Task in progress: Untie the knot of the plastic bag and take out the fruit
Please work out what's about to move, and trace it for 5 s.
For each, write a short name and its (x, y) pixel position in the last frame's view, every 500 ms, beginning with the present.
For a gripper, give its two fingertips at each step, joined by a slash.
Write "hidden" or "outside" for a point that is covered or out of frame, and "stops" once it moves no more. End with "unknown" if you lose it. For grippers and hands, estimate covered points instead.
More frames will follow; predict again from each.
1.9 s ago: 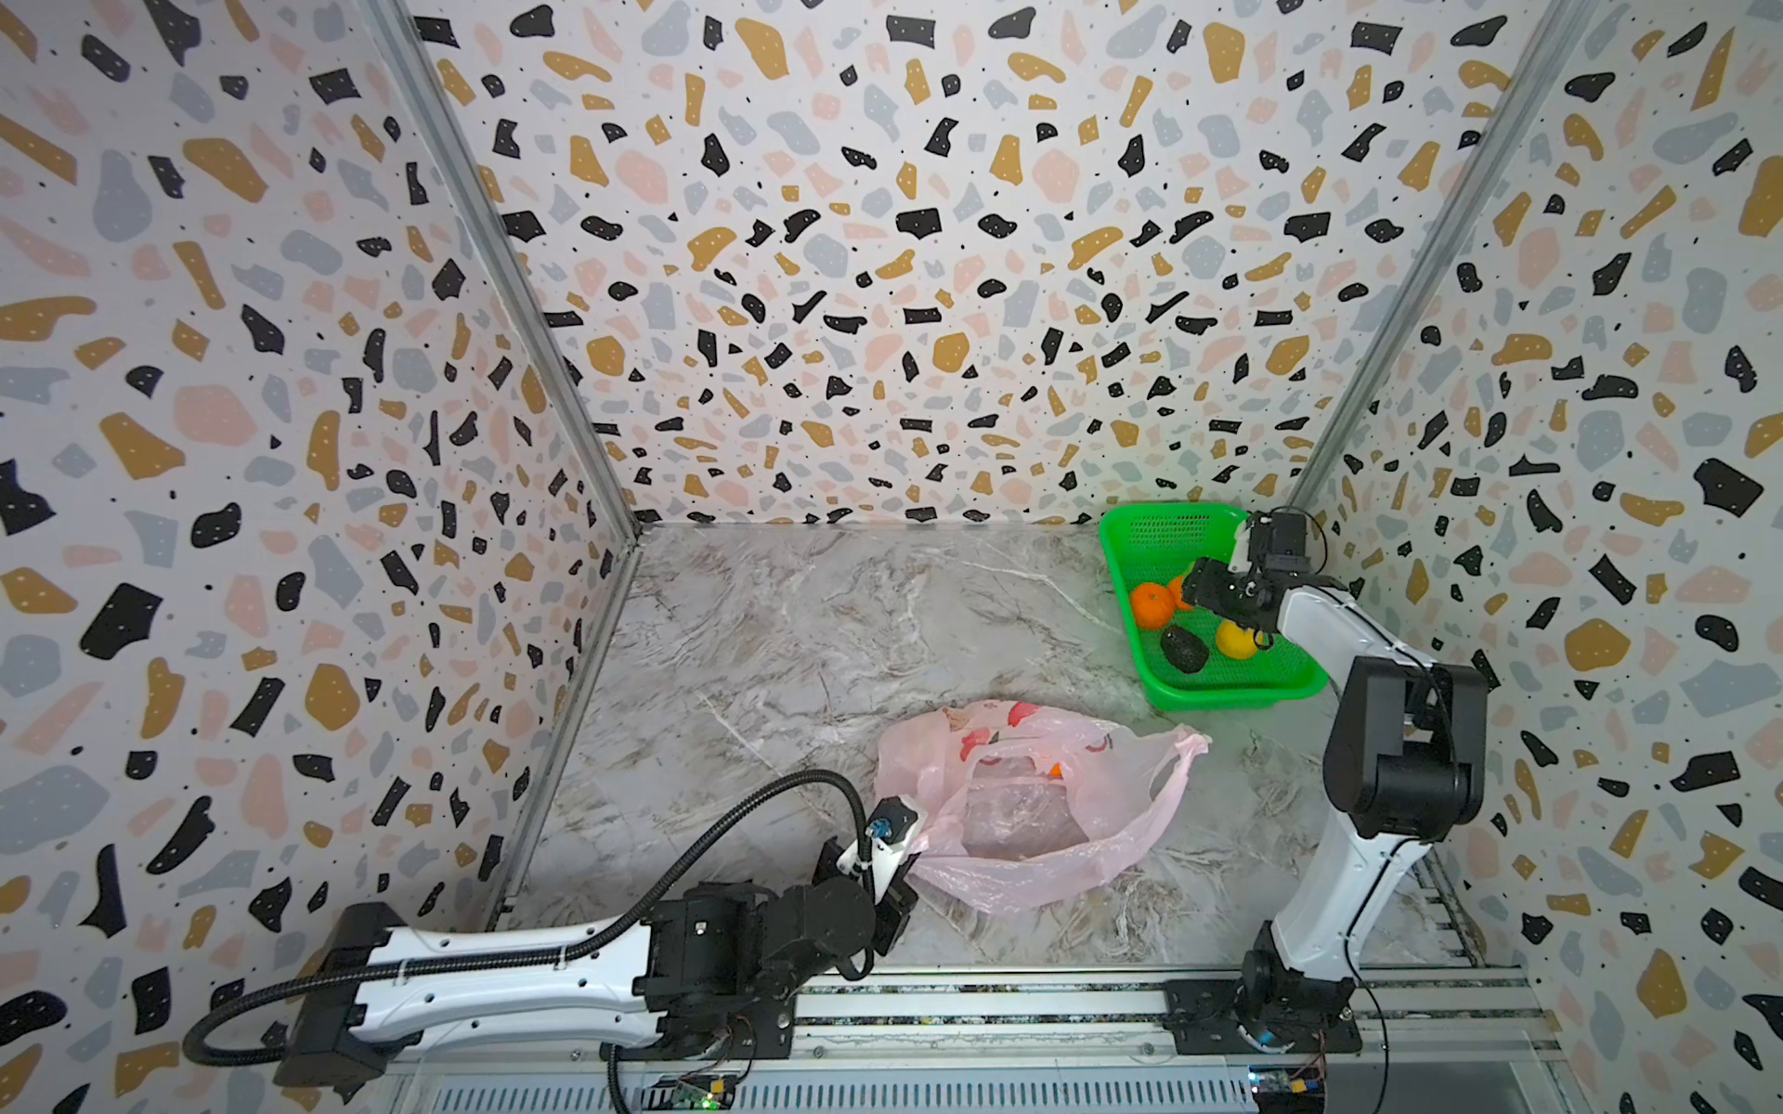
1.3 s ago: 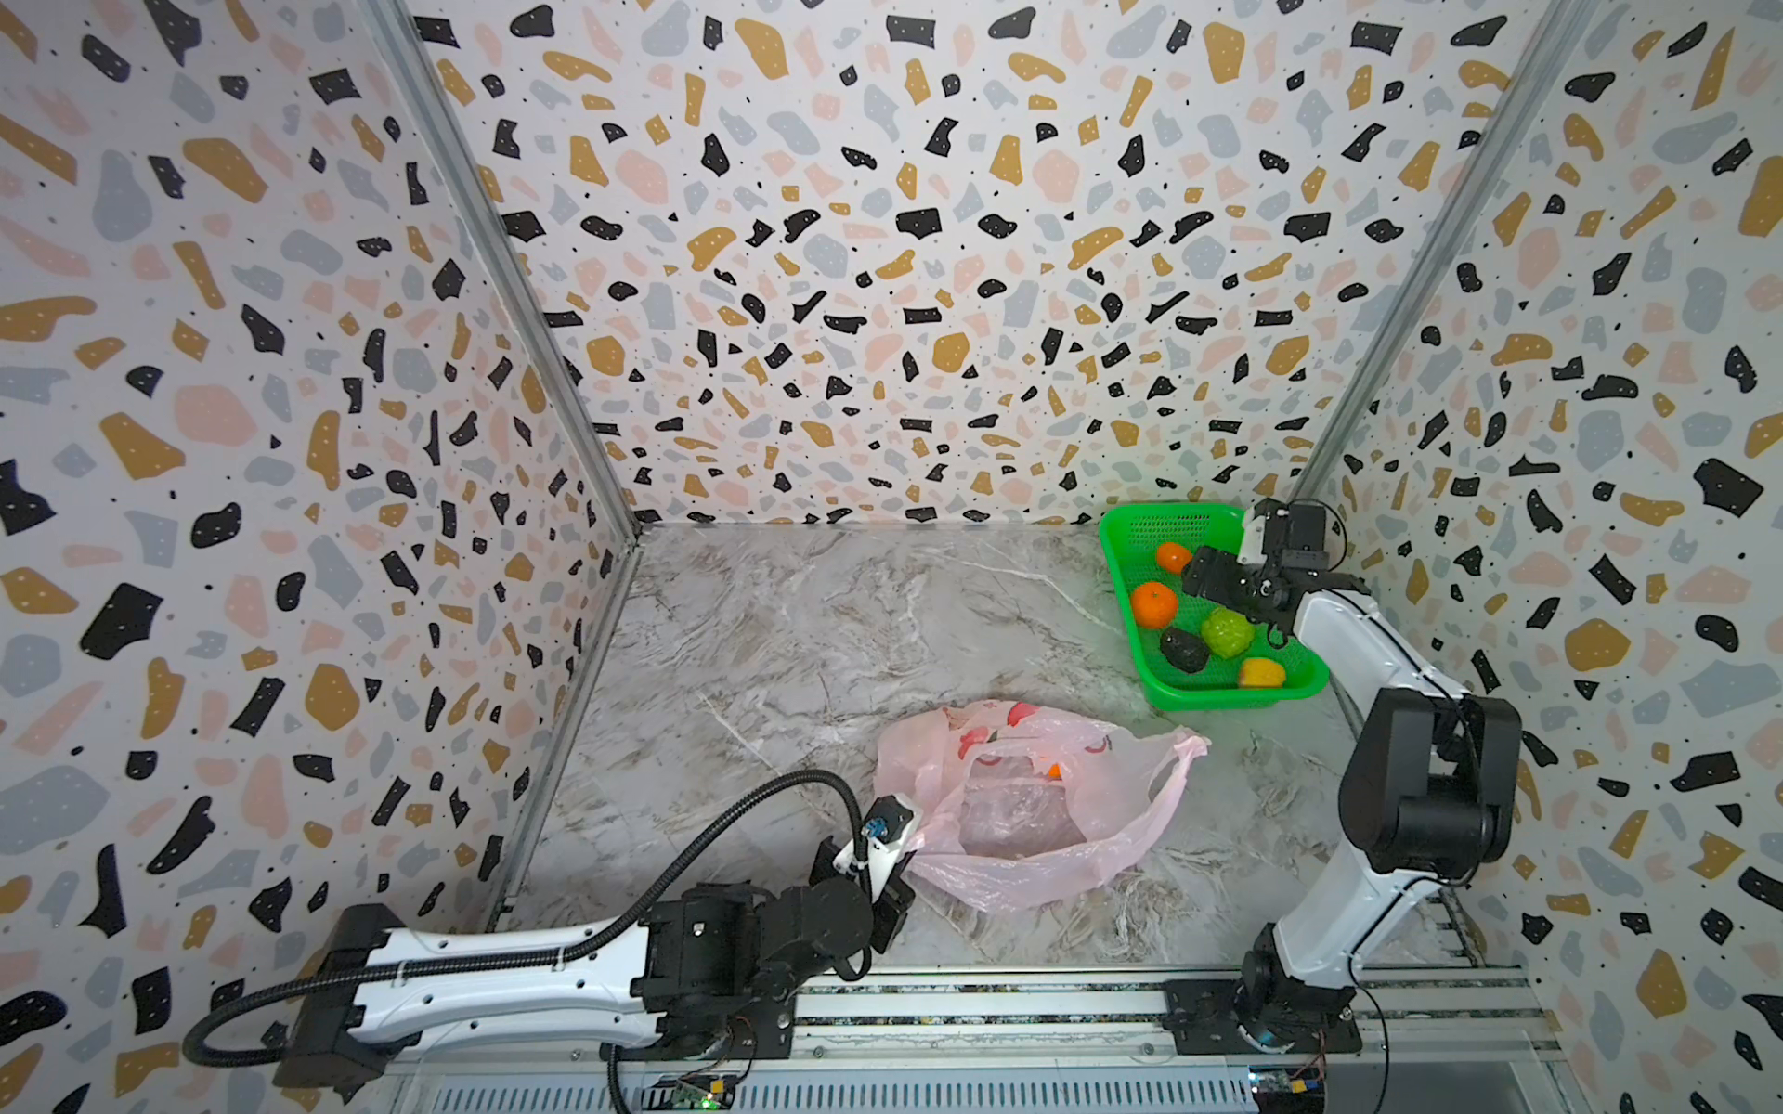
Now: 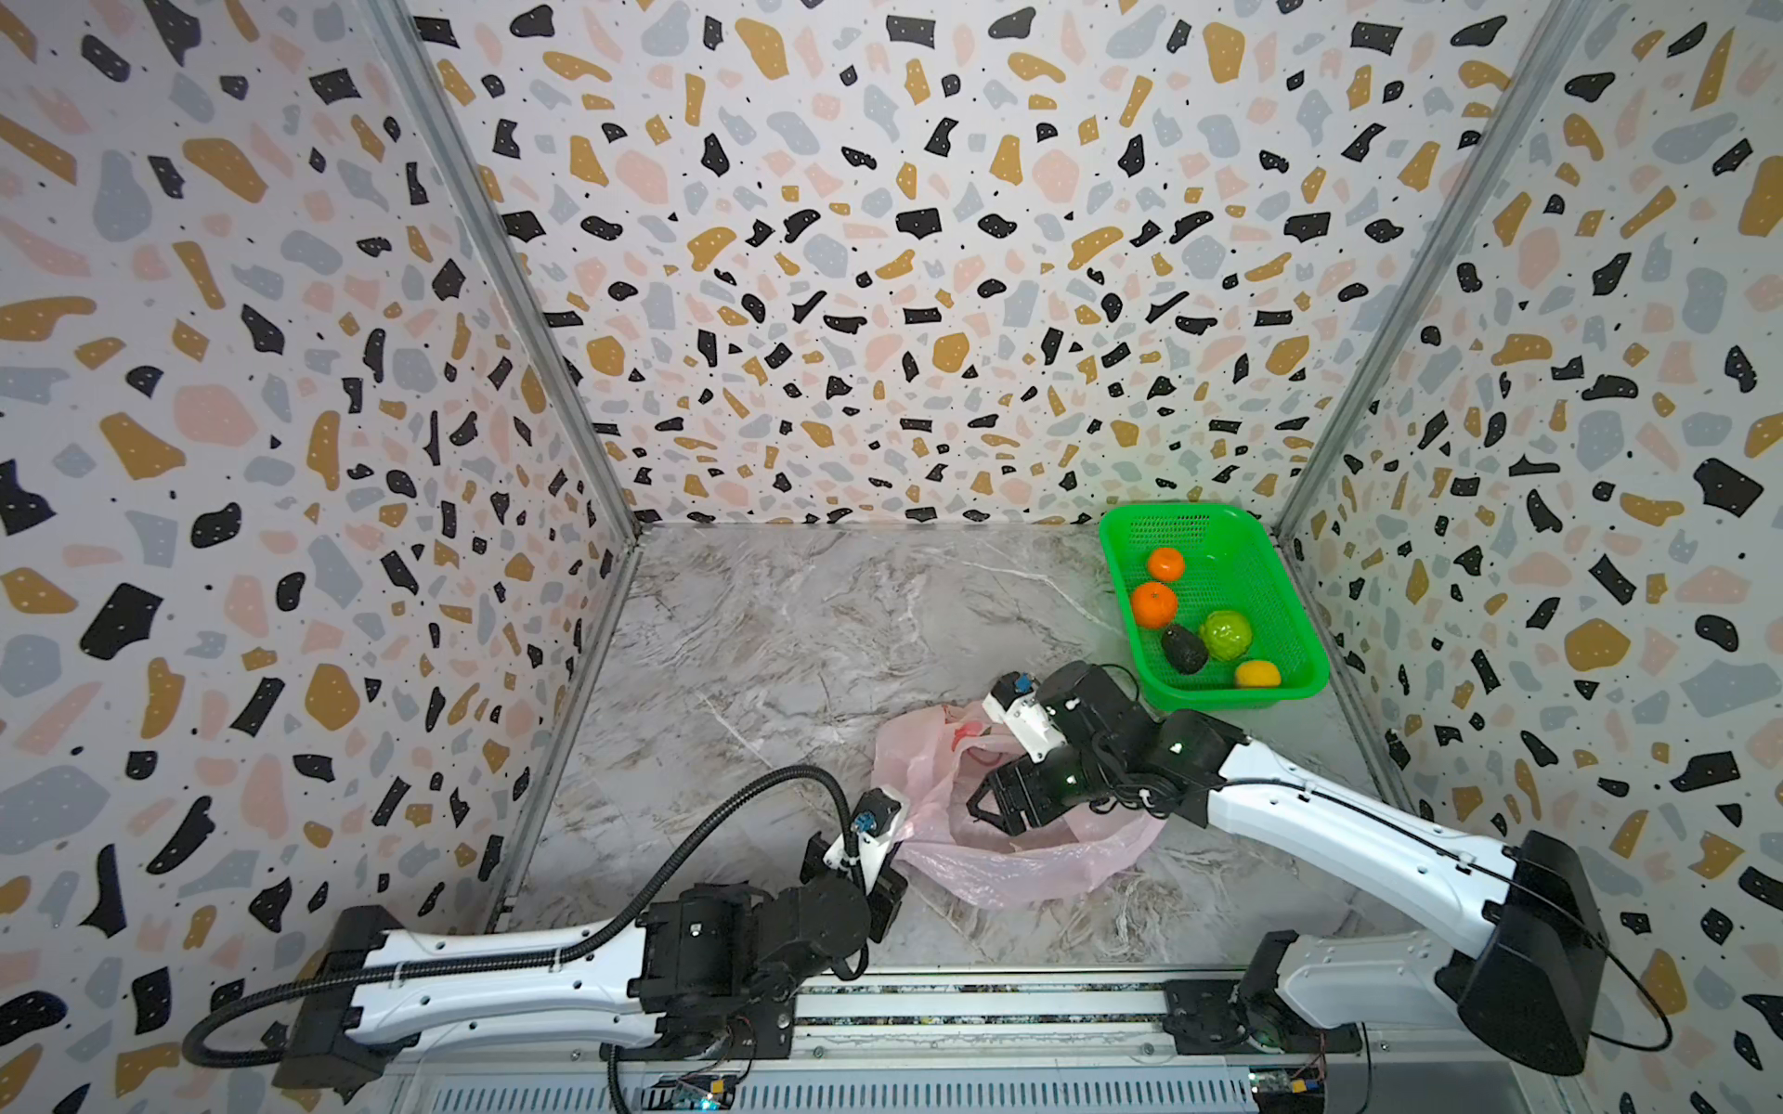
pink plastic bag: (1020, 808) (1020, 808) (1011, 803) (999, 786) (986, 766) (1011, 781) (994, 783) (963, 768) stops
robot's left gripper: (904, 830)/(906, 832) (898, 827)/(900, 829) (893, 826)/(895, 827) (895, 829)/(897, 830) (897, 832)/(899, 833) (898, 817)/(900, 818) (889, 815)/(891, 816) (886, 815)/(888, 816) (886, 815)/(888, 816) (883, 814)/(885, 815) (852, 789)/(908, 817)
robot's right gripper: (970, 807)/(1014, 784) (949, 820)/(992, 798) (919, 787)/(977, 768) (886, 765)/(939, 751) (958, 735)/(997, 732) (969, 760)/(1020, 753) (907, 752)/(962, 740) (898, 753)/(931, 744) (921, 745)/(950, 737) (947, 749)/(979, 740) (956, 788)/(997, 772)

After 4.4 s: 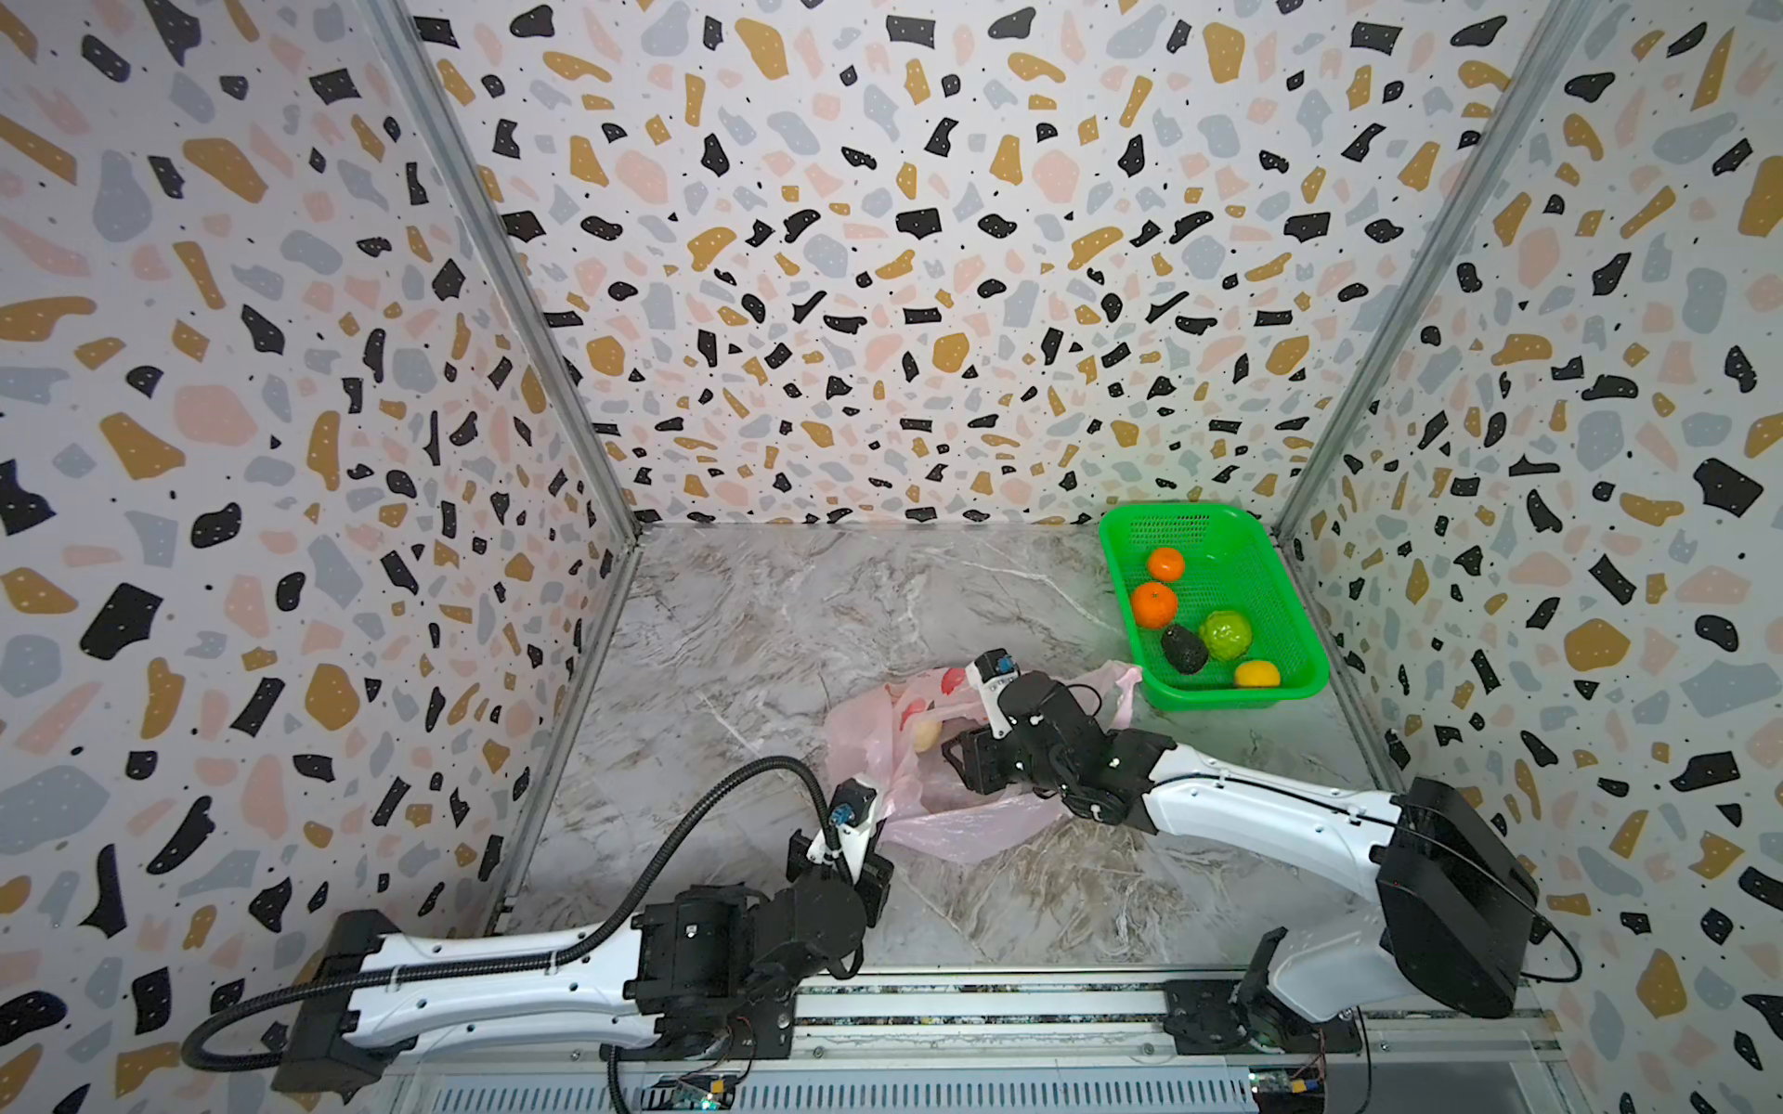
pink plastic bag: (969, 763) (969, 763) (969, 762) (970, 761) (975, 766) (983, 786) (987, 803) stops
pale beige fruit: (922, 730) (922, 732) hidden hidden hidden hidden (944, 764) (957, 783) hidden hidden (961, 774)
robot's left gripper: (884, 814)/(886, 815) (856, 798)/(905, 823) (787, 682)/(884, 710) (895, 685)/(965, 726) (884, 715)/(932, 755) (878, 716)/(880, 718) (920, 774)/(921, 776) stops
robot's right gripper: (945, 748)/(976, 738) (956, 784)/(996, 769) (964, 800)/(1008, 781) (969, 805)/(1016, 784) (973, 804)/(1020, 783) (983, 810)/(1030, 789) (1023, 827)/(1073, 806) (954, 799)/(1006, 769) (931, 793)/(987, 762) (925, 791)/(961, 772) (935, 765)/(970, 746)

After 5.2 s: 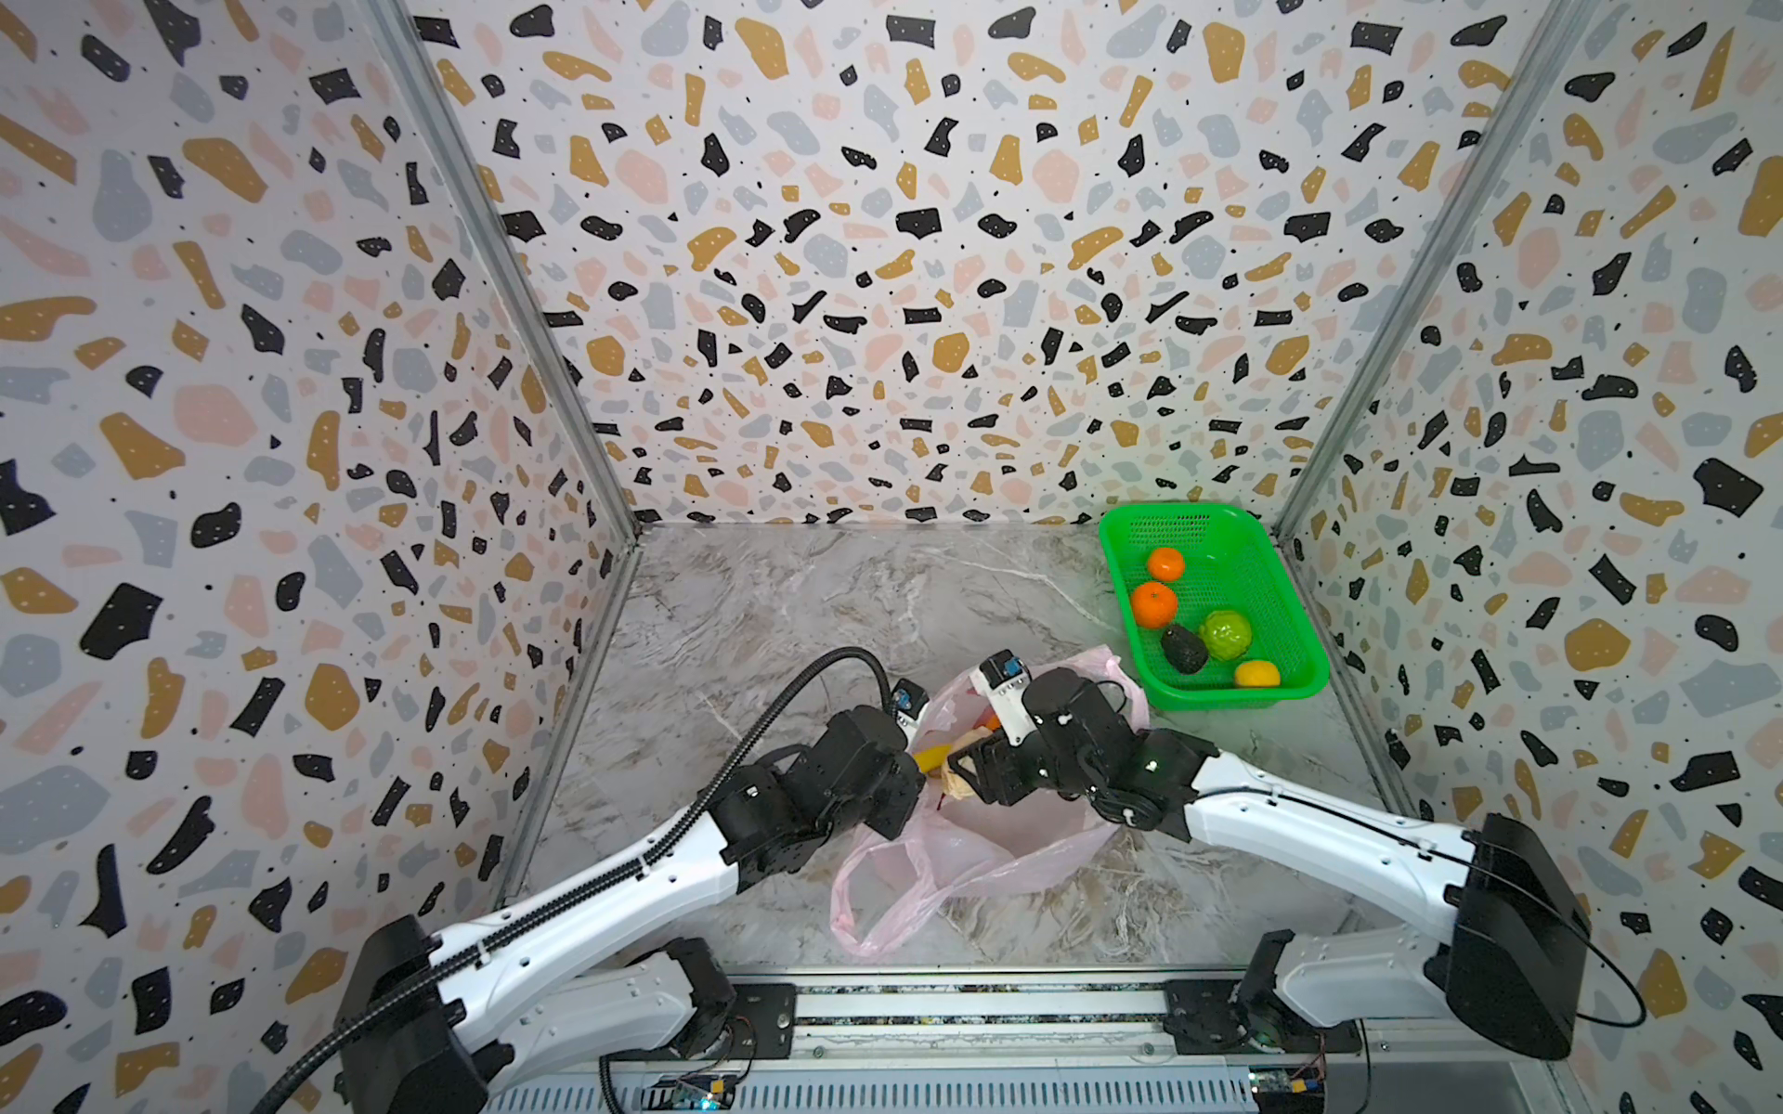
pale beige fruit: (961, 774) (961, 751) (1003, 682) (1087, 586) (1148, 590) (1197, 593) (1215, 590) hidden hidden (1195, 596) (1195, 596)
robot's right gripper: (951, 761)/(986, 741) (962, 783)/(994, 758) (956, 705)/(989, 681) (1095, 557)/(1135, 551) (1167, 572)/(1205, 582) (1183, 558)/(1232, 573) (1183, 547)/(1239, 563) (1128, 551)/(1185, 553) (999, 705)/(1043, 679) (947, 816)/(996, 777) (953, 823)/(1004, 790)

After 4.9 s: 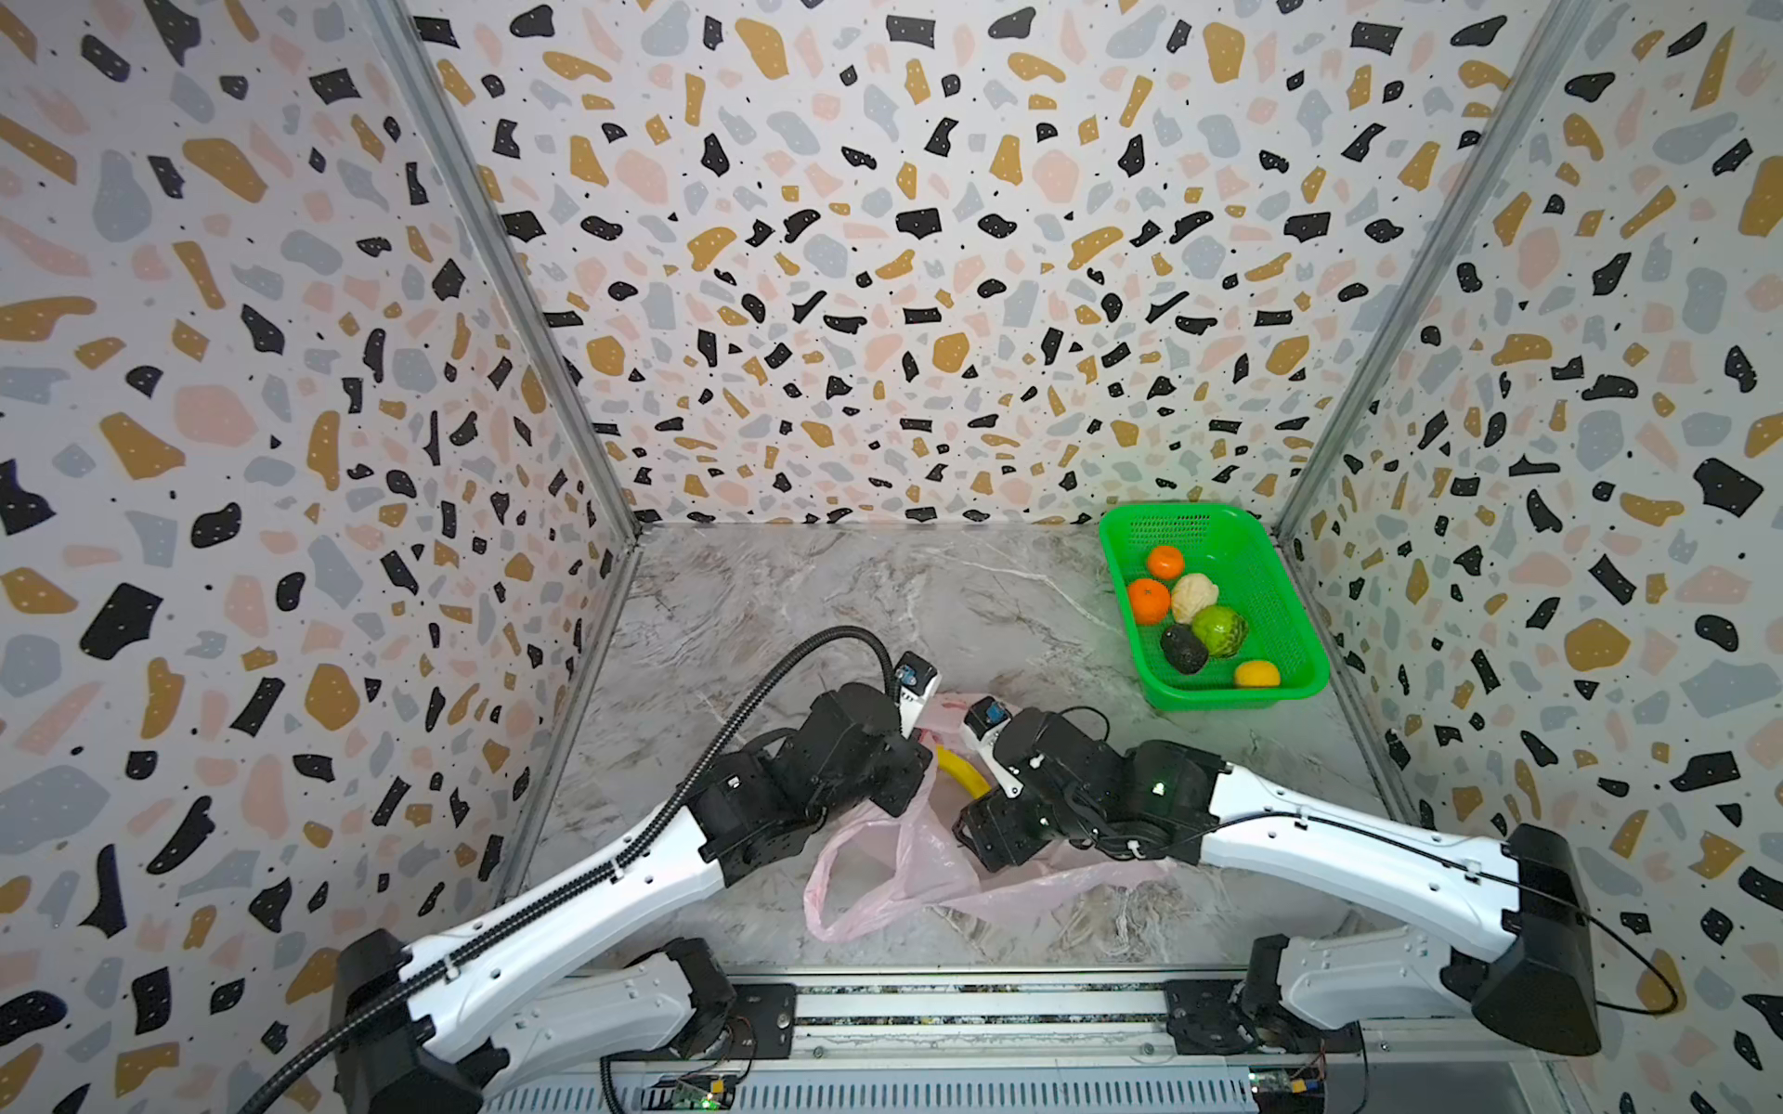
yellow banana: (964, 774) (948, 782) (936, 780) (930, 780) (930, 780) hidden hidden hidden (987, 763) (986, 751) (1029, 682)
robot's left gripper: (918, 735)/(920, 736) (914, 769)/(916, 770) (915, 777)/(916, 778) (918, 788)/(920, 789) (913, 795)/(915, 796) (911, 794)/(912, 795) (908, 794)/(910, 795) (913, 796)/(914, 797) (903, 768)/(905, 769) stops
robot's right gripper: (956, 830)/(1006, 796) (974, 794)/(1029, 771) (940, 781)/(994, 762) (921, 747)/(977, 735) (935, 774)/(985, 737) (925, 793)/(959, 752) (940, 789)/(951, 777) (985, 773)/(997, 763) (1015, 799)/(1027, 787) (1029, 794)/(1041, 782) (1039, 738)/(1052, 727)

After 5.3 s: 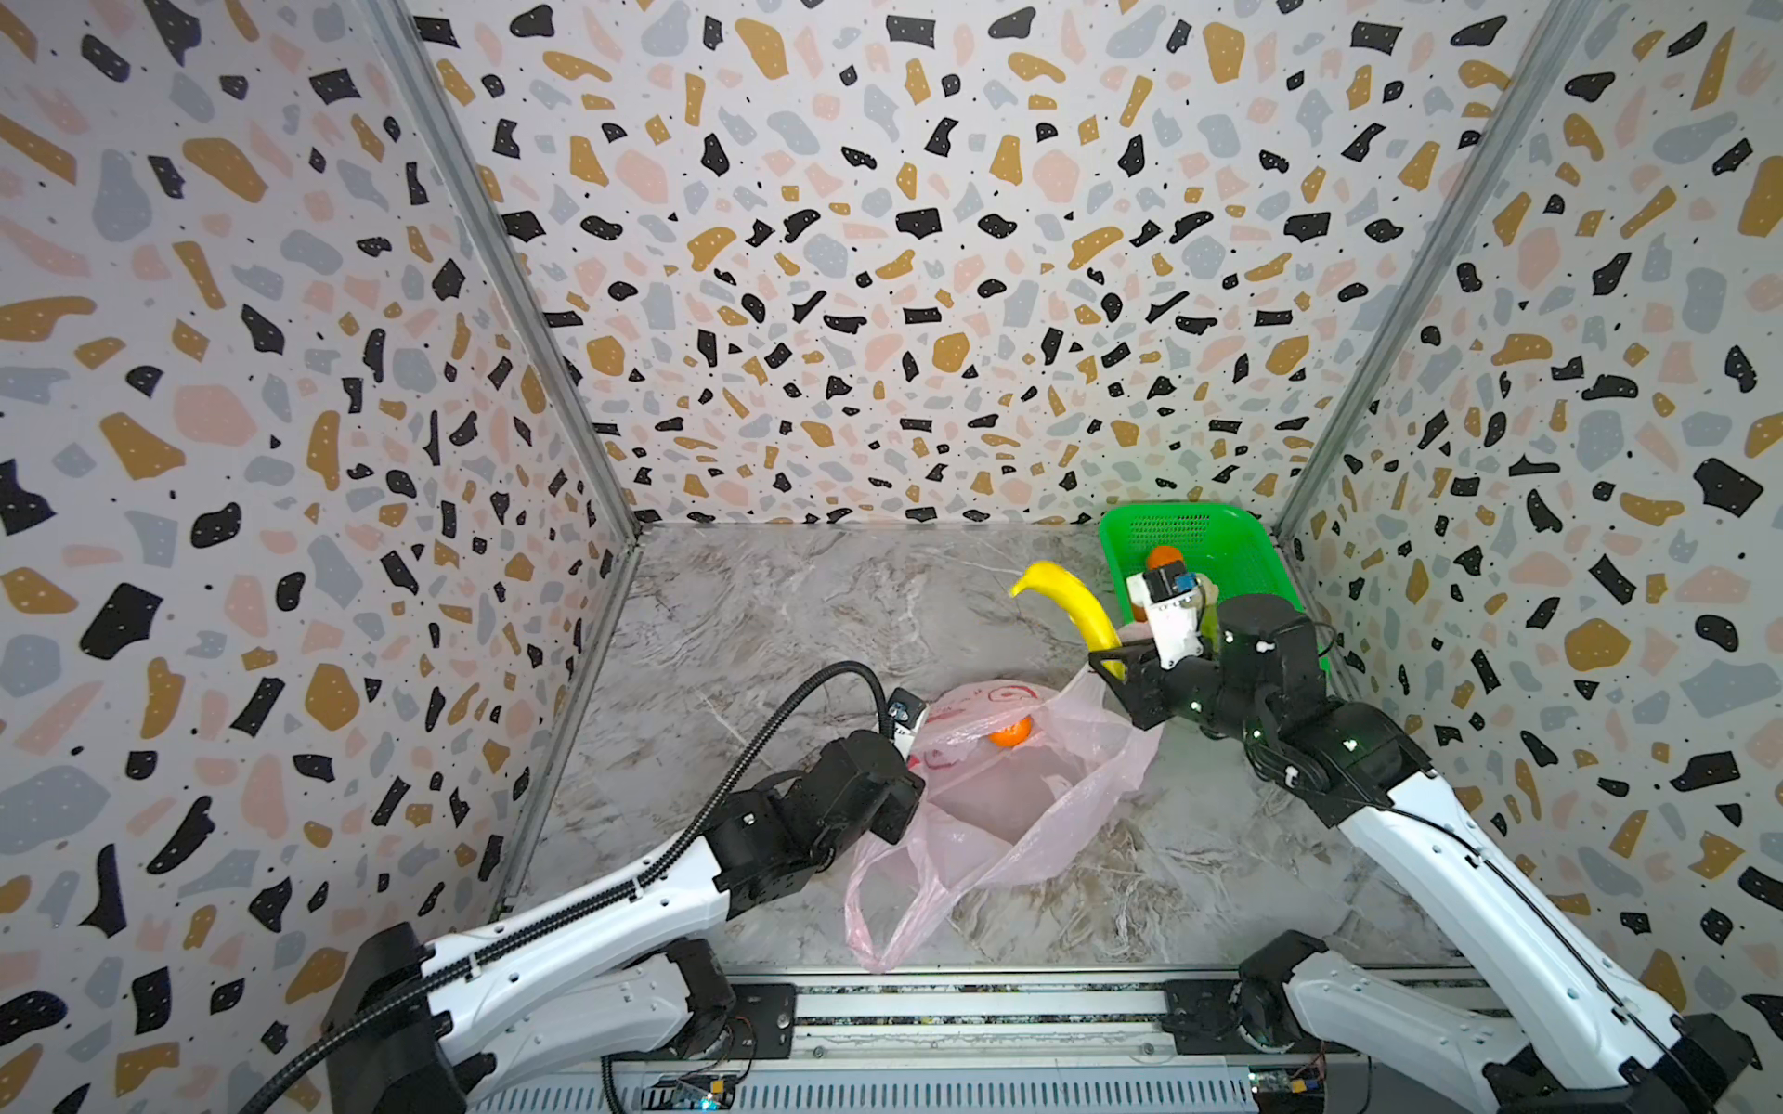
yellow banana: (1075, 607) (1117, 568) (1187, 549) (1219, 557) (1227, 566) (1229, 571) hidden (1229, 571) stops
robot's left gripper: (904, 759)/(906, 760) (905, 759)/(907, 760) (905, 759)/(907, 760) (906, 759)/(908, 760) (906, 759)/(908, 761) (911, 762)/(913, 763) (920, 760)/(922, 762) (941, 752)/(942, 754) (936, 754)/(937, 755) (959, 749)/(961, 750) (961, 761)/(963, 761)
robot's right gripper: (1089, 659)/(1104, 653) (1124, 621)/(1138, 620) (1193, 598)/(1208, 602) (1217, 580)/(1245, 590) (1218, 577)/(1259, 592) (1170, 581)/(1223, 589) (1050, 686)/(1100, 663) (993, 812)/(1041, 775) (988, 817)/(1041, 787) (989, 750)/(1049, 736) (981, 729)/(1042, 720)

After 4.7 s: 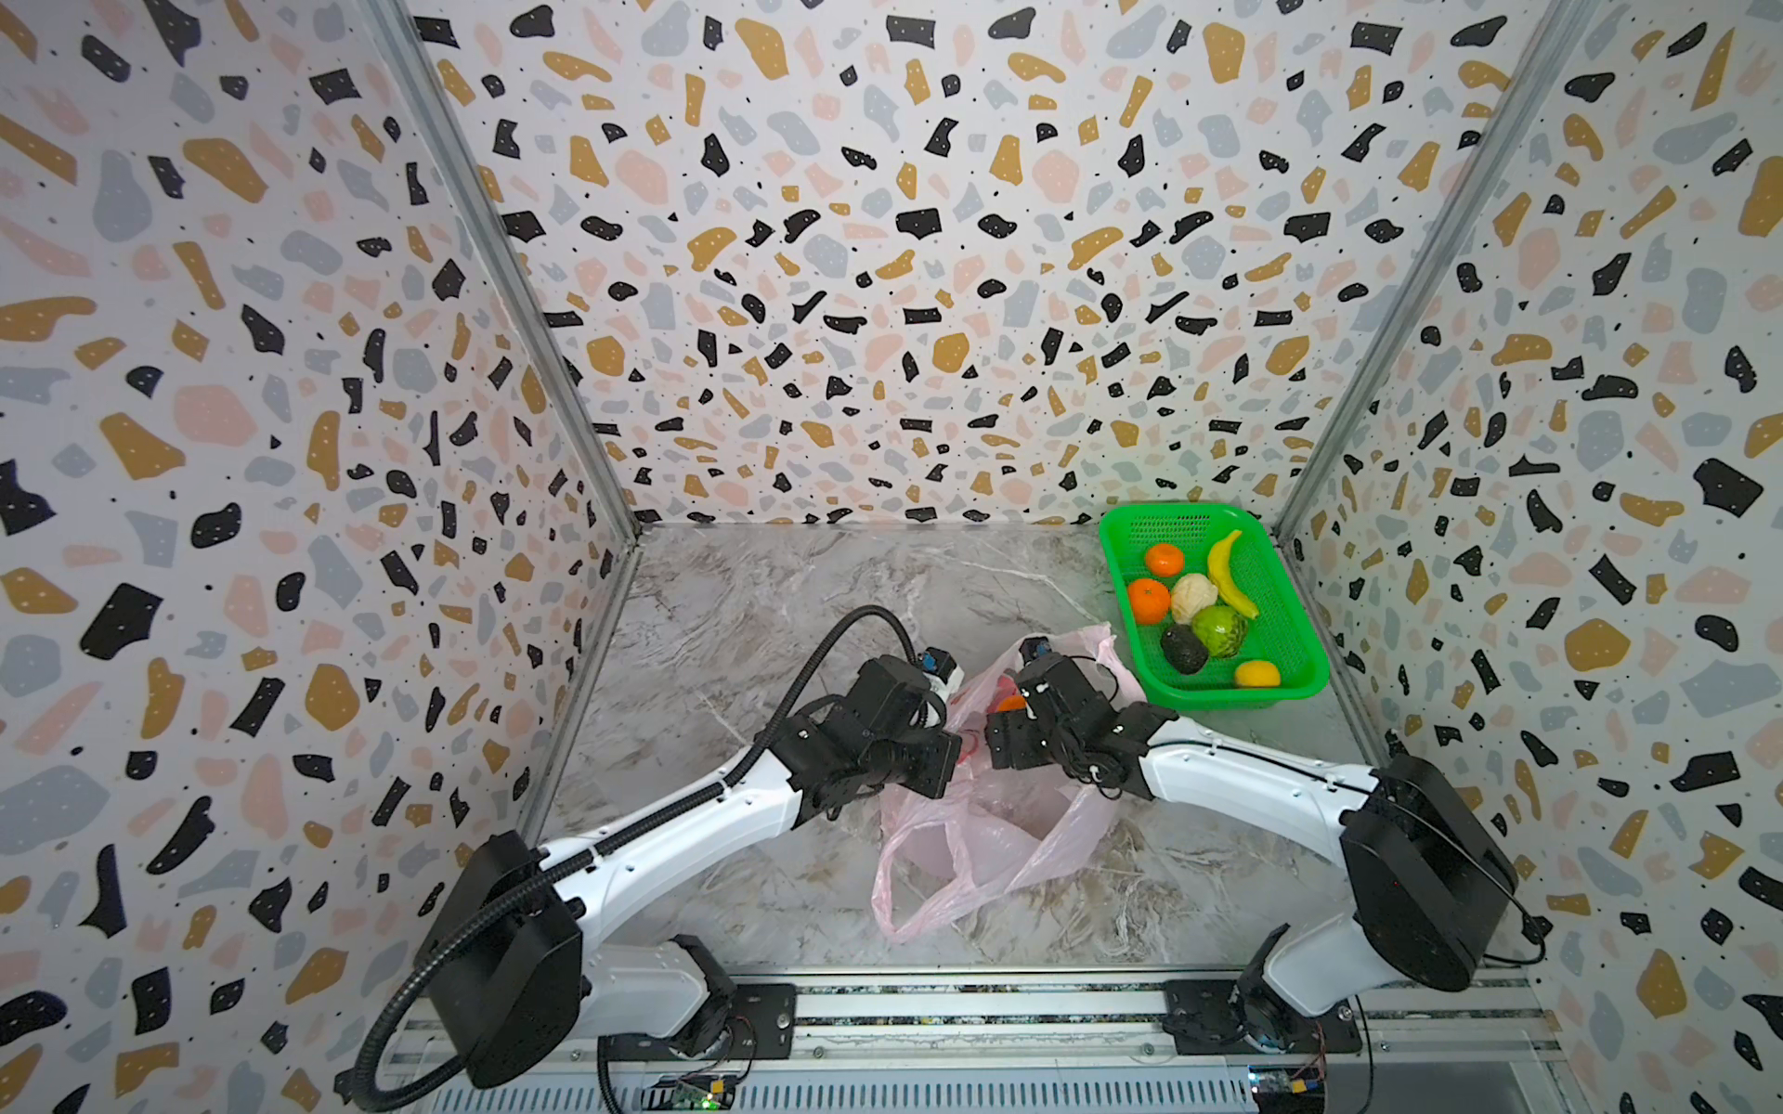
robot's left gripper: (958, 755)/(960, 756) (965, 765)/(967, 765) (967, 769)/(968, 770) (951, 763)/(952, 763) (966, 769)/(967, 769) (970, 784)/(971, 784) (970, 785)/(971, 785) (970, 789)/(971, 790) (972, 792)/(973, 792) (967, 797)/(968, 797) (940, 760)/(941, 760)
robot's right gripper: (986, 733)/(1046, 723) (982, 724)/(1045, 718) (970, 713)/(1031, 709) (960, 712)/(1016, 709) (991, 746)/(1051, 739) (997, 774)/(1057, 762) (988, 732)/(1049, 730) (971, 717)/(1029, 720) (943, 705)/(994, 708) (959, 709)/(992, 710) (956, 743)/(989, 738)

